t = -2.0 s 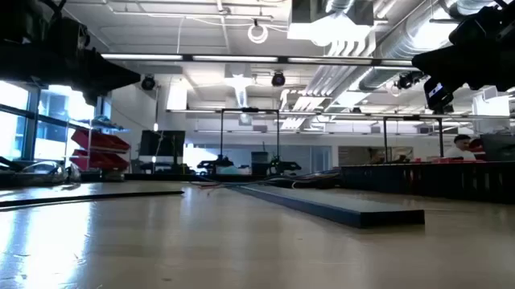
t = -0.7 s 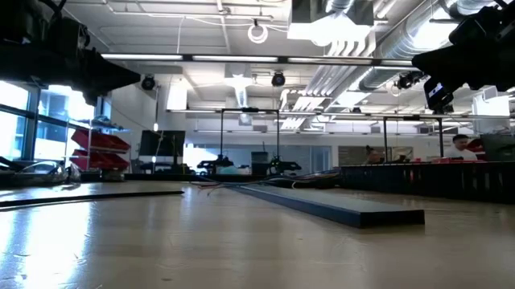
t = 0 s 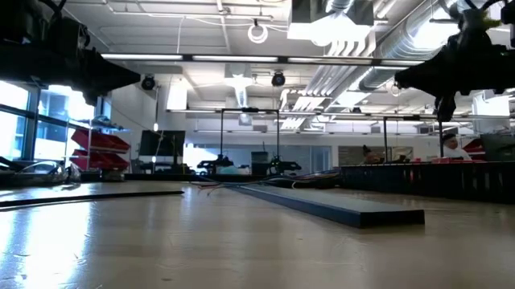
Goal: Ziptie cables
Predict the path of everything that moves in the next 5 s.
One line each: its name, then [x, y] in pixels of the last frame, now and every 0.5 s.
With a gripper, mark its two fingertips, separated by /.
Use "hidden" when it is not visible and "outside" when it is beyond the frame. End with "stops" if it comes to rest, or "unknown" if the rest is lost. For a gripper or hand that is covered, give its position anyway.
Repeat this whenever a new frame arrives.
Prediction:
black slotted cable duct: [441, 180] [441, 180] [441, 180] [441, 180] [440, 176] [423, 155] [374, 125] [299, 110] [224, 95] [207, 98] [138, 133]
flat black duct cover: [330, 204] [330, 204] [330, 204] [330, 204] [330, 204] [330, 204] [302, 204] [233, 203] [163, 203] stops
robot's left gripper: [139, 79]/[139, 79] [139, 79]/[139, 79] [139, 79]/[139, 79] [139, 79]/[139, 79] [139, 79]/[139, 79] [139, 79]/[139, 79] [139, 79]/[139, 79] [139, 71]/[139, 71] [136, 47]/[136, 47] outside outside
robot's right gripper: [394, 79]/[394, 79] [382, 115]/[384, 120] [379, 133]/[387, 138] [393, 166]/[402, 167] [408, 192]/[411, 191] [363, 146]/[363, 146] [255, 87]/[255, 87] [159, 84]/[159, 84] [195, 62]/[195, 62] [184, 75]/[184, 75] [133, 129]/[133, 129]

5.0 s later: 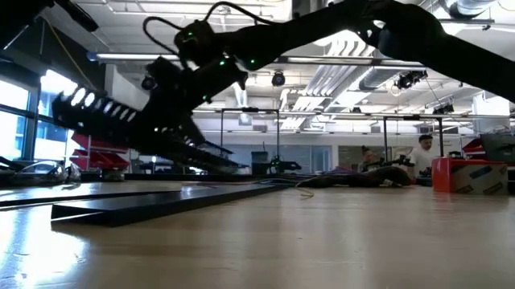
black slotted cable duct: [138, 133] [115, 163] [95, 135] [95, 148] [94, 161] [89, 169] [82, 173] stops
robot's right gripper: [133, 129]/[133, 129] [112, 155]/[112, 155] [100, 125]/[99, 105] [110, 147]/[101, 119] [111, 142]/[109, 112] [128, 91]/[131, 74] [256, 83]/[250, 89] [262, 107]/[255, 115] [256, 173]/[242, 166] [242, 152]/[224, 145] [236, 156]/[214, 147]

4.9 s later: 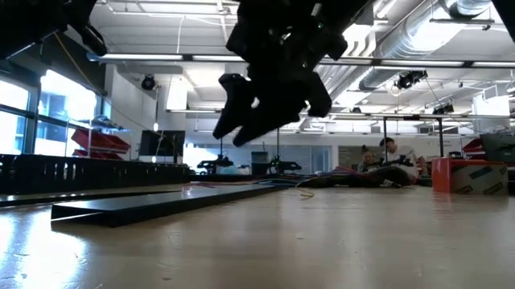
flat black duct cover: [161, 202] [164, 201] [167, 201] [162, 201] [164, 200] [168, 199] [165, 198] [155, 200] [154, 200] [163, 195] [207, 169]
black zip tie: [85, 197] [85, 197] [85, 197] [85, 197] [85, 197] [82, 197] [77, 194] [76, 193] stops
robot's left gripper: outside outside outside outside outside outside outside outside [120, 4]/[120, 4] stops
robot's right gripper: [236, 144]/[217, 137] [241, 193]/[209, 173] [223, 173]/[202, 166] [249, 190]/[217, 179] [246, 213]/[214, 203] [250, 222]/[228, 216] [224, 207]/[208, 202] [207, 150]/[199, 150] [241, 192]/[202, 187] [253, 245]/[235, 236] [237, 209]/[234, 206]

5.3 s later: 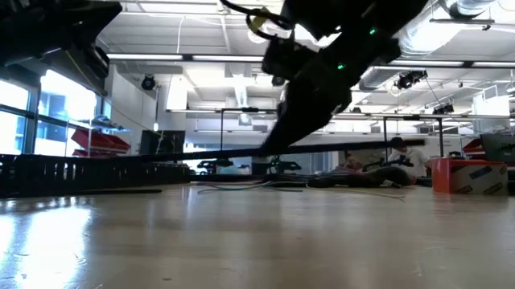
flat black duct cover: [233, 153] [398, 148] [463, 194] [454, 192] stops
multicolored wire bundle: [301, 180] [301, 180] [301, 180] [301, 180] [301, 180] [301, 180] [301, 180] [300, 175] [298, 164] [296, 153] [267, 90]
robot's left gripper: [121, 7]/[121, 7] [122, 11]/[122, 11] [122, 12]/[122, 12] [123, 13]/[123, 13] [130, 22]/[130, 22] [142, 39]/[142, 39] [191, 72]/[191, 72] [219, 77]/[219, 77] [217, 65]/[217, 65] [217, 41]/[217, 41] outside
robot's right gripper: [265, 154]/[263, 155] [403, 148]/[410, 152] [500, 200]/outside [493, 165]/[513, 163] [356, 91]/[354, 106] [323, 119]/[319, 128] [345, 149]/[354, 145] [378, 173]/[390, 167] [382, 192]/[386, 189] [353, 126]/[354, 125] outside

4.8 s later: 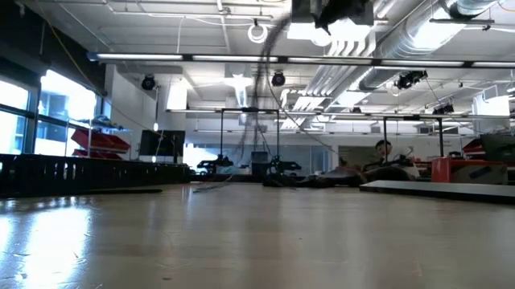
multicolored wire bundle: [267, 90] [266, 90] [257, 92] [259, 100] [218, 91] [156, 57] [54, 16] [90, 36] [145, 90] [217, 162] [221, 193]
robot's left gripper: outside outside outside outside/[276, 10] [248, 14]/[260, 23] outside outside [105, 70]/[105, 70] [112, 88]/[112, 88] [168, 196]/[164, 199] [65, 144]/[44, 145]
robot's right gripper: [314, 28]/[314, 28] outside outside outside outside outside outside [307, 29]/[307, 29] [332, 144]/[332, 144] [436, 145]/[436, 145] [431, 178]/[430, 178]

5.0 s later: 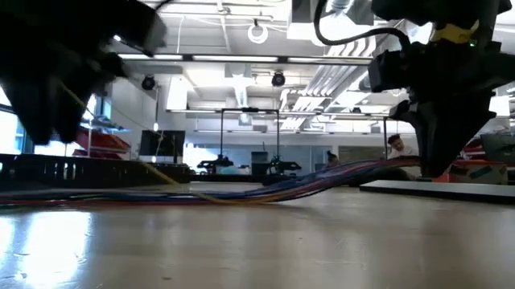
black zip tie: [71, 193] [71, 193] [71, 193] [71, 193] [91, 143] [196, 18] hidden [262, 74] [260, 100] [267, 104] [296, 77]
robot's left gripper: [65, 144]/[44, 145] outside outside outside outside outside [283, 38]/[283, 38] [279, 56]/[279, 56] [272, 47]/[272, 47] [272, 46]/[273, 27] [217, 80]/[211, 47]
robot's right gripper: [431, 178]/[430, 178] [435, 160]/[411, 159] [390, 93]/[368, 98] [405, 83]/[378, 90] [377, 16]/[344, 37] outside outside [284, 94]/[266, 66] [257, 80]/[252, 70] [249, 66]/[249, 66] outside

